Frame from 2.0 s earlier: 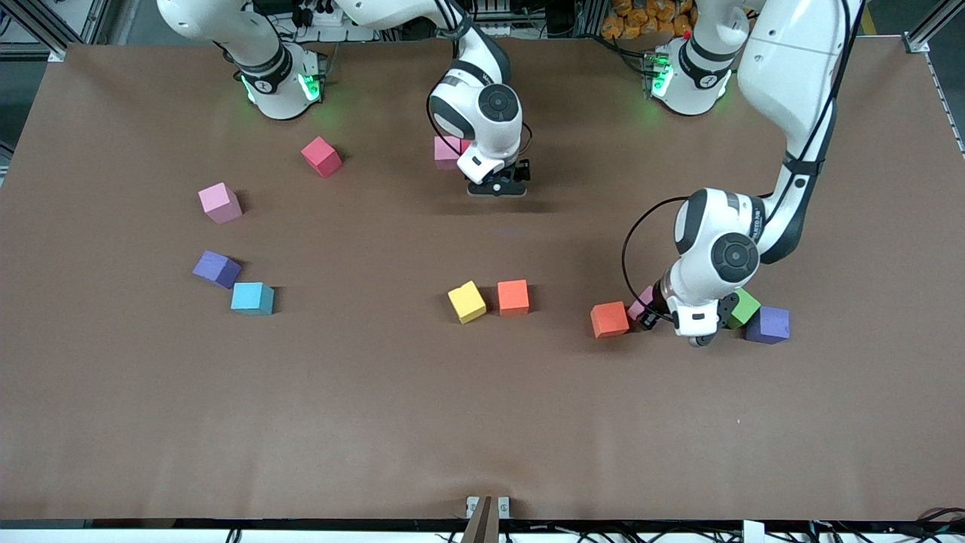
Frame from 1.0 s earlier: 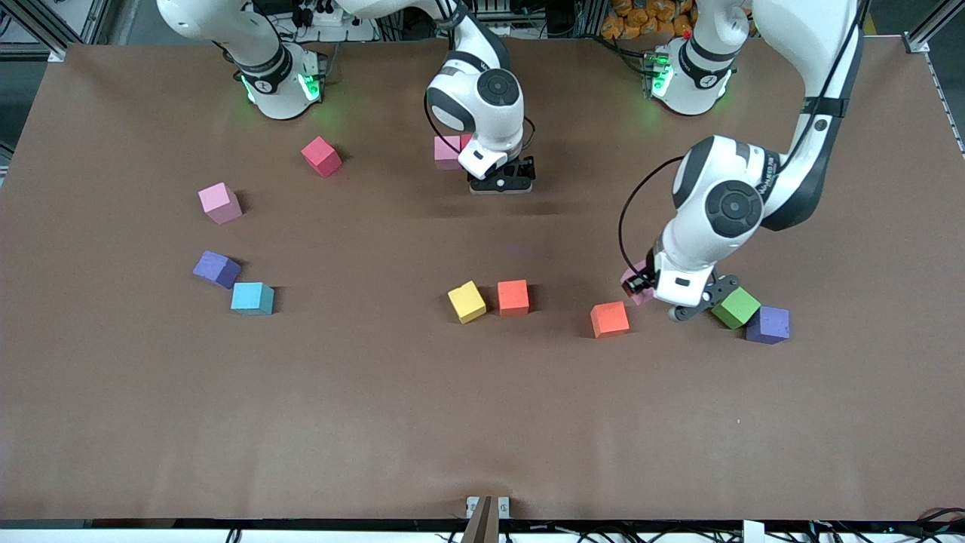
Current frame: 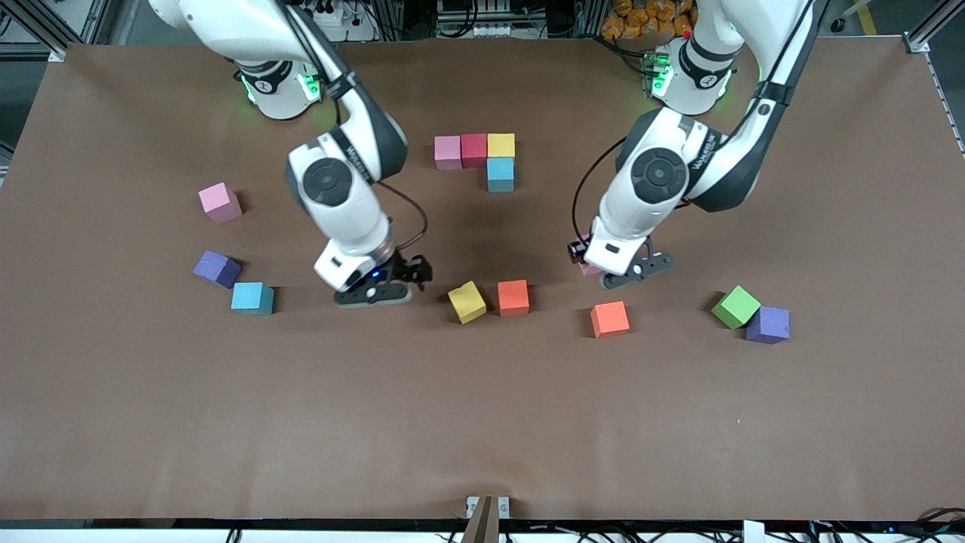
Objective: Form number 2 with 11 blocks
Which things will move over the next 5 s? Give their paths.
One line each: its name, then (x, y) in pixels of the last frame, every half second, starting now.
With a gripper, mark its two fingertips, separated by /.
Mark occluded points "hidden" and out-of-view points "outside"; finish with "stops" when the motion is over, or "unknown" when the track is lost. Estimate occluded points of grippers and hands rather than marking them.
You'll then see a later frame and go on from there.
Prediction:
pink block: (596, 259) (568, 246) hidden hidden hidden hidden hidden hidden hidden hidden hidden
robot's left gripper: (582, 260)/(607, 251) (557, 246)/(582, 239) (516, 235)/(540, 231) (504, 217)/(528, 215) (493, 206)/(516, 205) (490, 206)/(512, 204) (489, 205)/(511, 203) (489, 204)/(511, 203) (488, 204)/(514, 202) (484, 205)/(519, 202) (480, 206)/(516, 203)
robot's right gripper: (378, 292)/(422, 287) (291, 297)/(336, 298) (243, 309)/(288, 311) (252, 314)/(296, 316) (293, 319)/(338, 315) (233, 315)/(274, 316) (227, 309)/(267, 309) (222, 308)/(263, 306) (228, 307)/(267, 298) stops

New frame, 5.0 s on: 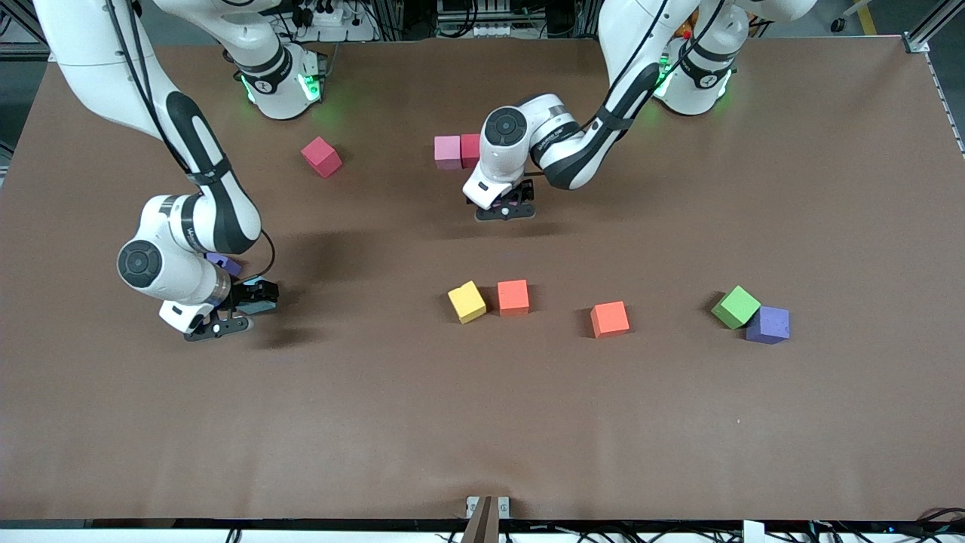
light blue block: (256, 296) (271, 293) (286, 290) (306, 285) (357, 263) (387, 247) (413, 232) (450, 206) (457, 207) stops
robot's left gripper: (480, 206)/(516, 203) (478, 204)/(515, 202) (489, 204)/(528, 201) (520, 234)/(560, 226) (581, 285)/(622, 272) (627, 313)/(666, 295) (631, 328)/(669, 309) (629, 329)/(667, 310) (626, 328)/(665, 310) stops
robot's right gripper: (234, 307)/(272, 299) (244, 303)/(270, 297) (251, 306)/(276, 301) (294, 292)/(319, 289) (348, 260)/(373, 264) (372, 242)/(393, 255) (399, 227)/(413, 246) (442, 196)/(451, 217) (450, 199)/(458, 220) stops

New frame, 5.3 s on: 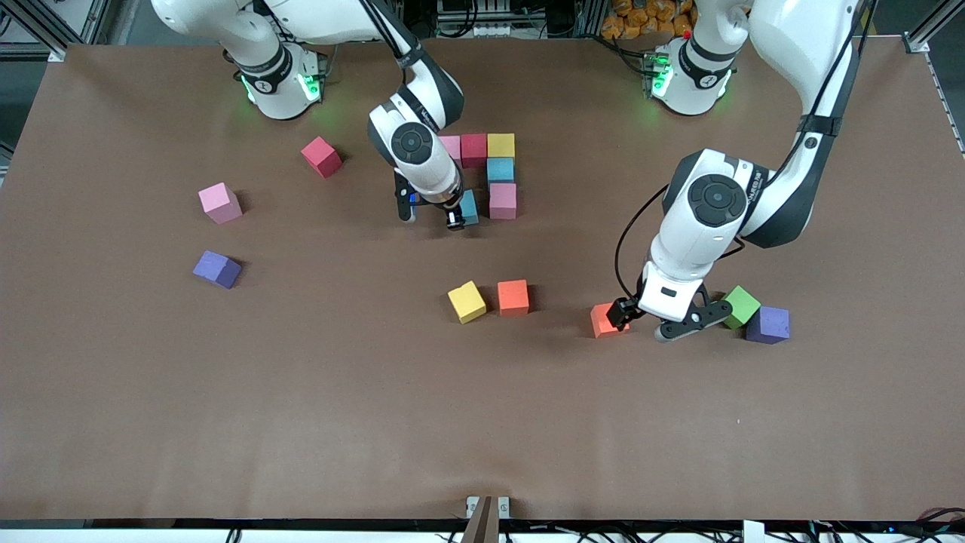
robot's right gripper: (457, 201)/(460, 222) (461, 199)/(464, 220) (463, 197)/(466, 218) (467, 197)/(470, 218) (469, 195)/(471, 216) (467, 186)/(472, 220) (467, 185)/(472, 219) (467, 183)/(473, 217) (467, 182)/(474, 217) (464, 182)/(471, 217) (457, 187)/(466, 222)

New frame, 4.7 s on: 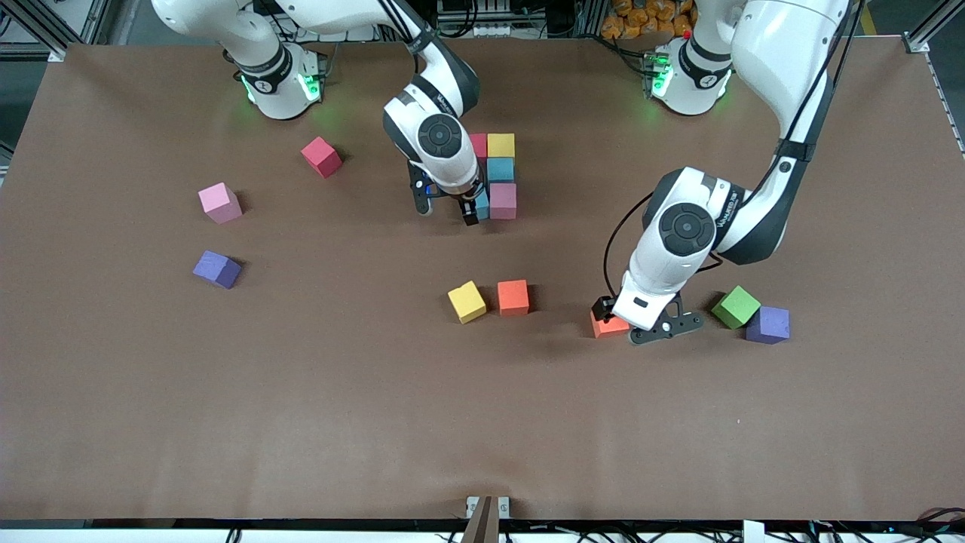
robot's left gripper: (606, 320)/(648, 308) (604, 319)/(646, 308) (602, 318)/(643, 308) (598, 322)/(639, 312) (593, 325)/(632, 315) (568, 317)/(609, 309) (515, 290)/(555, 284) (499, 294)/(539, 287) (496, 300)/(536, 293) stops
robot's right gripper: (464, 181)/(472, 216) (448, 196)/(459, 231) (379, 218)/(401, 252) (304, 239)/(336, 266) (223, 259)/(263, 274) (174, 268)/(217, 275) (168, 278)/(209, 284) (173, 278)/(212, 285) (182, 274)/(220, 281) (190, 267)/(226, 275) (192, 265)/(227, 274)

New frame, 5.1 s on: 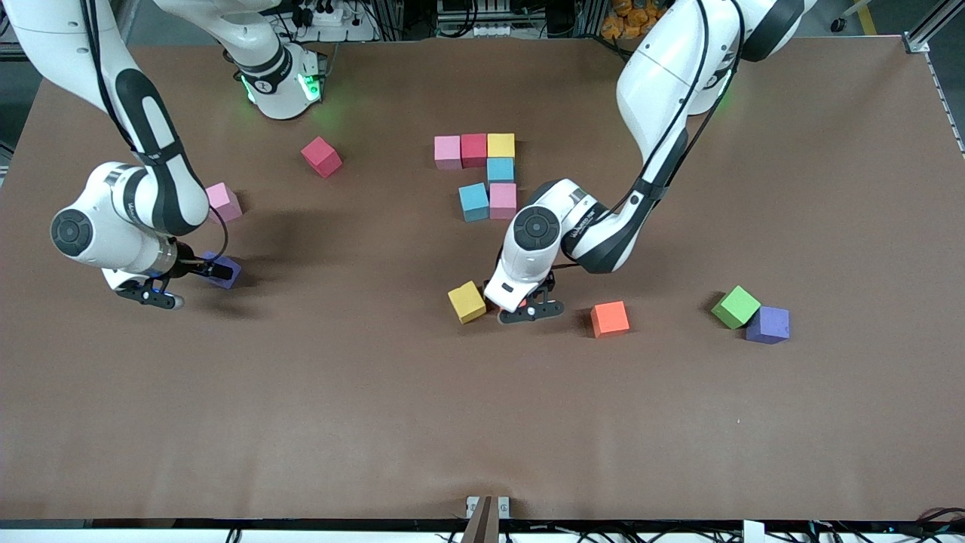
orange block: (513, 297) (505, 285) (486, 263) (461, 233) (435, 205) (427, 201) (428, 205) (432, 206) (435, 204) stops
purple block: (217, 270) (217, 270) (218, 272) (219, 275) (220, 277) (223, 276) (228, 275) (230, 275) (230, 275) stops
robot's left gripper: (497, 300)/(532, 294) (497, 298)/(520, 294) (470, 255)/(494, 253) (440, 222)/(463, 214) (424, 207)/(442, 191) (416, 205)/(425, 185) (425, 215)/(426, 193) (424, 212)/(424, 191) (430, 211)/(430, 190) (436, 210)/(437, 189) (439, 213)/(440, 192)
robot's right gripper: (193, 265)/(228, 274) (195, 270)/(229, 279) (205, 273)/(227, 279) (206, 283)/(229, 285) (208, 283)/(230, 284) (212, 281)/(234, 282) (218, 281)/(240, 280) stops

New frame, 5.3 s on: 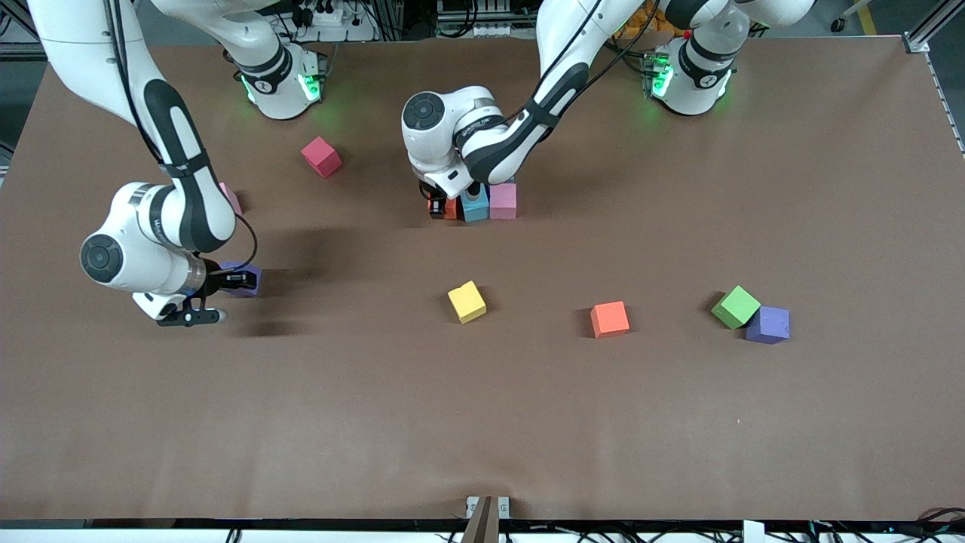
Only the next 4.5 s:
purple block: (240, 281) (244, 282) (247, 284) (247, 284) (247, 284) (256, 284) (283, 280) (319, 276) (401, 264) hidden
robot's left gripper: (440, 213)/(441, 192) (442, 213)/(443, 193) (443, 214)/(444, 193) (444, 215)/(445, 195) (444, 220)/(444, 187) (433, 220)/(434, 186) (426, 218)/(427, 183) (460, 248)/(462, 209) (526, 301)/(535, 258) (574, 325)/(595, 285)
robot's right gripper: (230, 286)/(252, 285) (236, 290)/(259, 288) (237, 290)/(259, 288) (237, 290)/(259, 288) (237, 290)/(259, 288) (245, 292)/(267, 289) (279, 288)/(302, 286) (307, 284)/(332, 282) (387, 267)/(411, 264) (436, 257)/(459, 253)

